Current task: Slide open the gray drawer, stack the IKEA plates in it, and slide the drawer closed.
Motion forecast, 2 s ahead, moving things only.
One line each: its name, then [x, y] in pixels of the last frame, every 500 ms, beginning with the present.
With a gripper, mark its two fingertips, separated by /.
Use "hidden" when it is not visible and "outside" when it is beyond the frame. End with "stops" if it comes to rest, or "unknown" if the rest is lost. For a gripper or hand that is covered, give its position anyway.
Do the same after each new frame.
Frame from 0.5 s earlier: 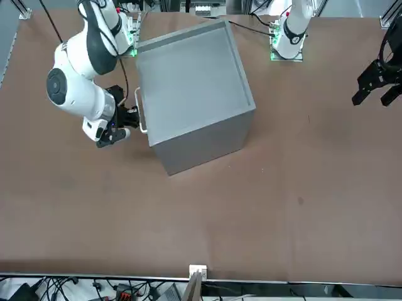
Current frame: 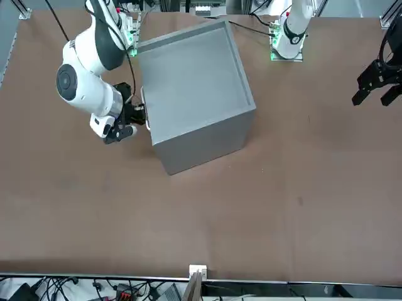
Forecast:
left gripper: [148, 120]/[146, 108] [147, 122]/[145, 109] [121, 119]/[118, 106] [95, 117]/[92, 104] [82, 115]/[79, 102]

